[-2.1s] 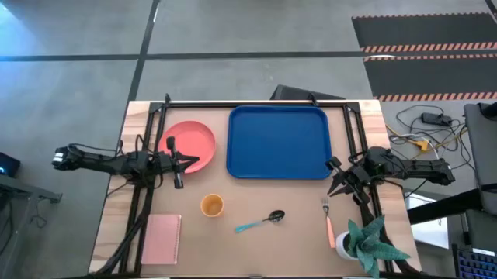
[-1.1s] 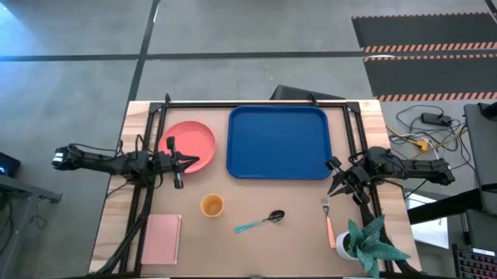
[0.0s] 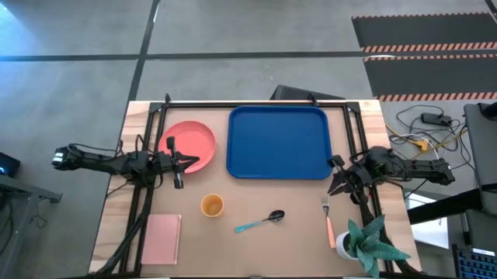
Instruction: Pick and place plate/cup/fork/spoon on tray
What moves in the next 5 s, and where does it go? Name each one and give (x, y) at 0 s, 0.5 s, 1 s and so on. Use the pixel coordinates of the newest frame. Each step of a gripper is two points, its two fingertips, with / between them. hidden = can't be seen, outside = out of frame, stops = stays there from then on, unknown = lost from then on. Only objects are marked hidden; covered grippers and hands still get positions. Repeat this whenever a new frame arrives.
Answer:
left gripper: (200, 158)/(200, 160) (198, 157)/(198, 159) (187, 144)/(187, 146) (186, 136)/(186, 138) (181, 130)/(182, 132) (171, 125)/(172, 127) (169, 125)/(171, 127) stops
right gripper: (327, 193)/(329, 195) (325, 173)/(326, 176) (327, 154)/(327, 157) (323, 136)/(322, 138) (303, 132)/(302, 135) (271, 128)/(270, 131) (239, 129)/(239, 132) (227, 132)/(226, 137) (218, 136)/(216, 142) (209, 141)/(207, 147) (207, 149)/(210, 156)

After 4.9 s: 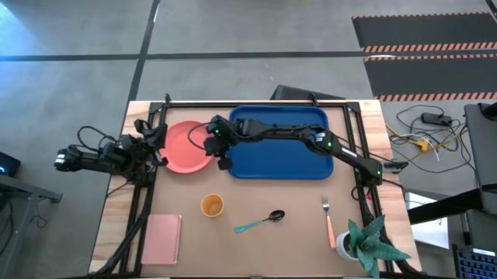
pink plate: (189, 146) (189, 146) (189, 146) (189, 146) (192, 142) (197, 136) (197, 134) (201, 128) (214, 120) (234, 114) (249, 116)
right gripper: (207, 148)/(209, 155) (207, 153)/(212, 160) (207, 157)/(213, 163) (208, 159)/(211, 162) (209, 160)/(211, 162) (209, 159)/(210, 161) (206, 156)/(208, 158) (207, 150)/(209, 152) (218, 141)/(219, 144) (234, 136)/(235, 138) (248, 139)/(248, 141)

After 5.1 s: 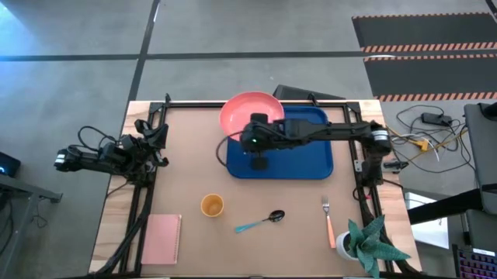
pink plate: (252, 117) (260, 120) (262, 127) (262, 133) (260, 138) stops
right gripper: (250, 140)/(251, 143) (257, 144)/(257, 146) (258, 151)/(258, 154) (257, 157)/(257, 159) (256, 160)/(256, 163) (256, 162)/(256, 165) (256, 161)/(254, 168) (254, 159)/(251, 168) (249, 157)/(246, 167) (260, 177)/(259, 187) (280, 195)/(285, 203)

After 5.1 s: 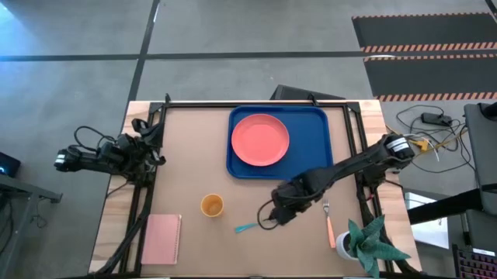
fork with peach handle: (328, 222) (328, 222) (328, 222) (328, 222) (328, 222) (328, 222) (322, 220) (307, 202) (303, 172) (310, 150) (312, 146)
right gripper: (285, 198)/(290, 206) (316, 201)/(324, 206) (319, 207)/(328, 209) (321, 212)/(331, 212) (322, 216)/(332, 215) (325, 216)/(328, 215) (318, 213)/(322, 213) (304, 195)/(308, 194) (301, 165)/(304, 164) (308, 145)/(311, 144) (310, 143)/(313, 142)

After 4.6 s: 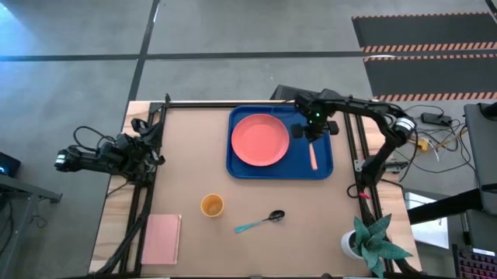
right gripper: (309, 143)/(312, 142) (310, 143)/(313, 142) (309, 142)/(314, 141) (308, 142)/(315, 140) (308, 141)/(316, 139) (291, 150)/(298, 151) (275, 159)/(280, 162) (259, 167)/(262, 174) (259, 191)/(263, 197) (257, 200)/(260, 208) (259, 214)/(262, 222)

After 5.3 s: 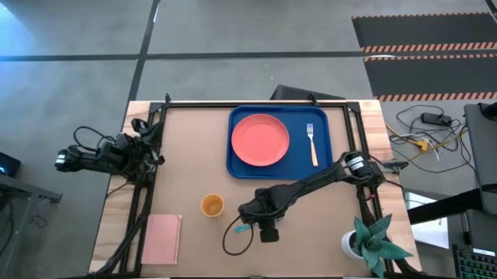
spoon with teal handle: (261, 222) (261, 222) (261, 221) (263, 218) (270, 212) hidden hidden (299, 146) (294, 150) (296, 152) (298, 150)
right gripper: (258, 218)/(261, 226) (256, 219)/(259, 227) (257, 220)/(259, 225) (260, 218)/(262, 221) (266, 213)/(268, 215) (283, 189)/(286, 191) (293, 165)/(296, 167) (297, 148)/(300, 149) (292, 151)/(295, 152) (295, 153)/(298, 153) (297, 153)/(300, 153)

